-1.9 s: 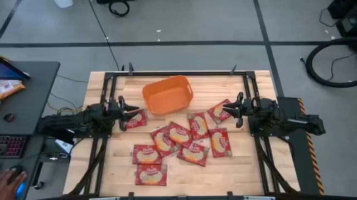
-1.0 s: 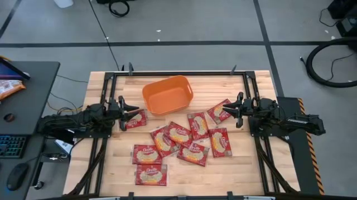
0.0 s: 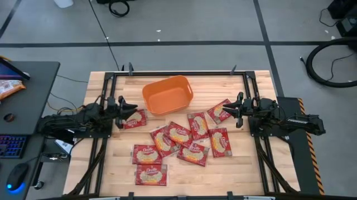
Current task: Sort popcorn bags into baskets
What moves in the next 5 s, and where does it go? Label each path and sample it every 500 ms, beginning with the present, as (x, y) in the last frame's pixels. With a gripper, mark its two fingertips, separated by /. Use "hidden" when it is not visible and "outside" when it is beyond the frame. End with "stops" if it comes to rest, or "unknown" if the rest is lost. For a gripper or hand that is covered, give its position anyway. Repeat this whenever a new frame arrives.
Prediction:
red popcorn bag: (198, 126) (198, 126) (198, 126) (198, 126) (198, 126) (198, 126) (198, 126) (199, 125) (202, 121) (204, 120) (205, 119)
robot's left gripper: (138, 107)/(138, 110) (132, 125)/(129, 129) (133, 122)/(131, 126) stops
robot's right gripper: (222, 108)/(222, 105) (227, 99)/(227, 97) (224, 100)/(223, 98) (208, 111)/(208, 109) (198, 122)/(198, 119) (197, 142)/(196, 136) (181, 148)/(180, 139) (174, 144)/(174, 137) (181, 136)/(181, 132) (186, 135)/(186, 135) (182, 129)/(182, 129)

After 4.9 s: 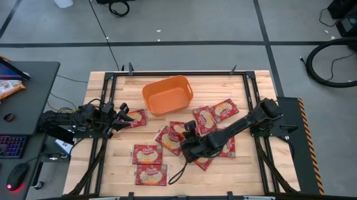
red popcorn bag: (182, 131) (174, 111) (168, 96) (172, 100) stops
red popcorn bag: (205, 119) (205, 119) (205, 119) (205, 119) (205, 119) (205, 119) (205, 119) (204, 118) (202, 122) (188, 127) (173, 112)
robot's right gripper: (183, 133)/(183, 132) (169, 115)/(169, 115) (169, 95)/(169, 93) (171, 114)/(170, 107) (177, 127)/(176, 120) (202, 127)/(203, 120) (194, 129)/(197, 123) (197, 124)/(201, 118) (201, 128)/(201, 128) (188, 137)/(188, 137) (172, 120)/(172, 120)

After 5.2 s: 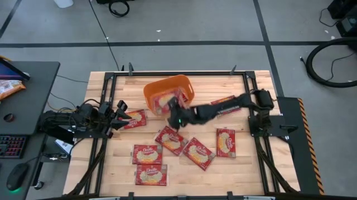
red popcorn bag: (226, 106) (226, 106) (226, 106) (226, 106) (226, 106) (226, 106) (226, 106) (226, 106) (209, 104) (192, 102) (176, 101)
robot's right gripper: (170, 108)/(169, 108) (173, 103)/(172, 98) (170, 133)/(169, 126) (206, 122)/(206, 116) (226, 117)/(226, 111) (228, 114)/(228, 108) (229, 114)/(229, 109) (229, 113)/(229, 112) (214, 110)/(214, 109) (188, 100)/(188, 100) (171, 101)/(171, 100)

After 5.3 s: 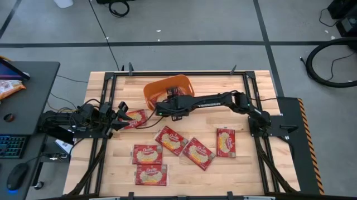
red popcorn bag: (225, 143) (225, 143) (225, 143) (225, 143) (225, 143) (222, 137) (213, 126) (208, 122) (208, 122) (207, 121) (189, 121)
robot's right gripper: (172, 103)/(171, 98) (171, 130)/(170, 124) (183, 144)/(183, 139) (208, 144)/(209, 138) (225, 146)/(228, 141) (226, 143)/(229, 139) (213, 130)/(212, 125) (204, 134)/(205, 128) (204, 130)/(206, 122) (206, 129)/(206, 128) (193, 130)/(193, 130)

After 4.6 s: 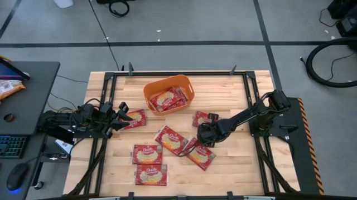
red popcorn bag: (206, 121) (185, 121) (171, 111) (172, 102) (172, 93) stops
red popcorn bag: (199, 154) (199, 154) (199, 154) (199, 154) (199, 154) (199, 154) (199, 154) (200, 146) (203, 134) (204, 128) (206, 124)
robot's right gripper: (206, 129)/(206, 129) (190, 128)/(190, 128) (177, 117)/(177, 117) (173, 101)/(172, 100) (173, 112)/(172, 107) (181, 137)/(181, 132) (201, 153)/(201, 147) (202, 151)/(201, 146) (206, 133)/(205, 128) (210, 131)/(209, 126) (213, 130)/(212, 126)

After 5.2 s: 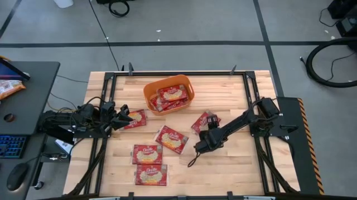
red popcorn bag: (206, 123) (206, 123) (205, 122) (202, 123) (200, 124) (188, 116) (176, 108) (165, 101) (164, 97) stops
robot's right gripper: (214, 129)/(213, 125) (213, 133)/(212, 128) (211, 129)/(209, 126) (209, 128)/(209, 128) (204, 125)/(204, 125) (200, 119)/(200, 119) (184, 110)/(184, 110) (173, 92)/(173, 92) (170, 104)/(170, 99) (169, 135)/(169, 130) (178, 143)/(178, 137)

